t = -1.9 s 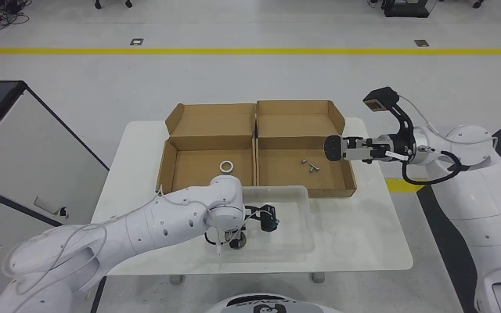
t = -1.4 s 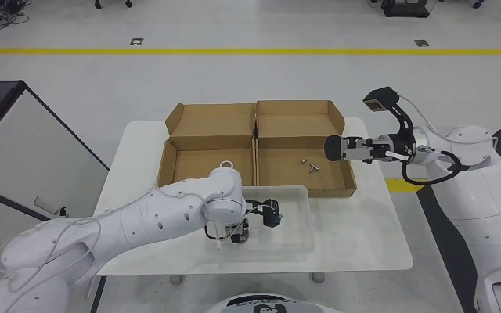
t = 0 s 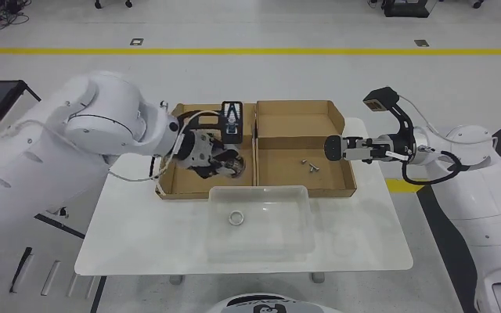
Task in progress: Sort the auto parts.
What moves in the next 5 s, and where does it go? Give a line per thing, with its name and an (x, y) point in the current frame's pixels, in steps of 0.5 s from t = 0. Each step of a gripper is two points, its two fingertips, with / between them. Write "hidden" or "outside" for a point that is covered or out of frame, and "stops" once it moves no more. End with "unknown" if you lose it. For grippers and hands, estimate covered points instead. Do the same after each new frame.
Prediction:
metal flange hub: (234, 166) (237, 167) (239, 167) (212, 135) (182, 117) (159, 124) (169, 125) (180, 127) (178, 133) (175, 140) (169, 129)
robot's left gripper: (233, 160)/(233, 171) (236, 158)/(233, 172) (238, 159)/(235, 174) (216, 122)/(212, 139) (184, 104)/(176, 126) (162, 110)/(150, 135) (155, 111)/(141, 137) (190, 113)/(182, 134) (128, 123)/(109, 155) (161, 126)/(147, 154) (165, 113)/(153, 136)

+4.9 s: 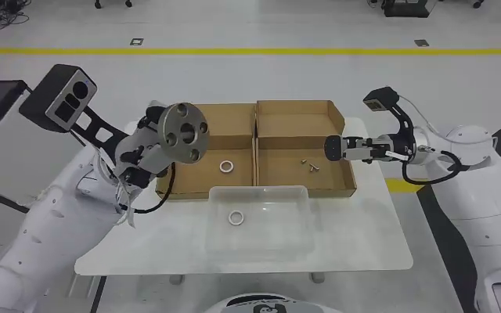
metal flange hub: (183, 133) (114, 113) (138, 112) (181, 85) (188, 79) (186, 98) (181, 113) (184, 136) (198, 148) (209, 154) (211, 159)
robot's left gripper: (184, 120)/(175, 142) (121, 99)/(104, 126) (144, 99)/(129, 123) (193, 86)/(189, 97) (184, 69)/(189, 74) (182, 100)/(188, 106) (175, 108)/(181, 115) (177, 135)/(181, 141) (200, 146)/(204, 152) (209, 151)/(211, 157) (208, 158)/(210, 163)

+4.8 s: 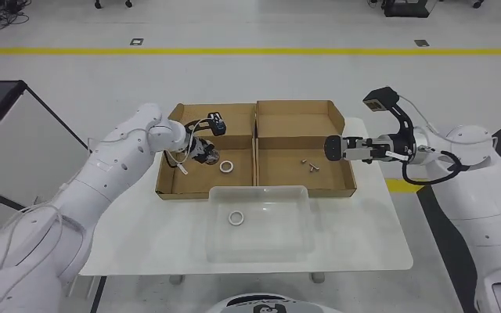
metal flange hub: (211, 157) (211, 162) (210, 167) (209, 168) (208, 168) hidden hidden hidden hidden hidden hidden
robot's left gripper: (210, 153)/(212, 159) (207, 162)/(209, 167) (207, 162)/(209, 168) (203, 151)/(211, 175) (207, 120)/(215, 155) (218, 127)/(222, 170) (222, 147)/(224, 195) (232, 160)/(231, 213) (230, 181)/(234, 232) (244, 194)/(242, 247) (249, 199)/(246, 246)

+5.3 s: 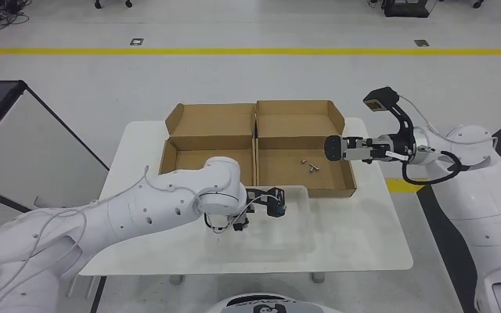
robot's left gripper: (245, 209)/(244, 230) (238, 213)/(237, 226) (237, 209)/(236, 221) (236, 208)/(235, 223) (236, 209)/(236, 221) (236, 209)/(236, 222) (237, 206)/(237, 229) (239, 211)/(239, 231) (237, 215)/(236, 233) stops

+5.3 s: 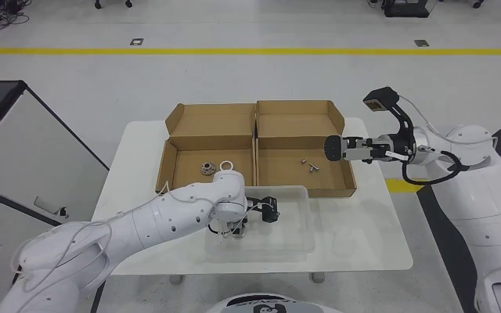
silver ring spacer: (239, 231) (241, 215) (242, 200) (243, 182) (242, 162) (243, 149) (212, 118) (180, 116) (183, 117) (181, 122) (147, 124)
robot's left gripper: (238, 225)/(238, 225) (241, 206)/(241, 207) (240, 197)/(240, 198) (235, 173)/(235, 173) (247, 147)/(247, 148) (250, 136)/(250, 137) (221, 93)/(221, 94) (159, 90)/(159, 91) (210, 101)/(209, 103) (170, 100)/(169, 102) (204, 105)/(204, 106)

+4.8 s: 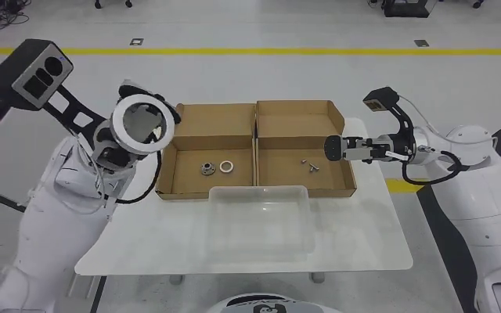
silver ring spacer: (142, 124) (153, 122) (156, 121) (164, 102) (177, 69) (174, 85) (170, 117) (181, 138) (187, 151) (188, 157) (188, 162)
robot's left gripper: (159, 101)/(159, 103) (218, 109)/(218, 110) (170, 100)/(169, 102) (176, 46)/(176, 47) (189, 43)/(189, 43) (171, 79)/(171, 80) (167, 112)/(167, 112) (183, 135)/(183, 136) (188, 145)/(188, 146) (189, 146)/(189, 147) (187, 160)/(187, 160)

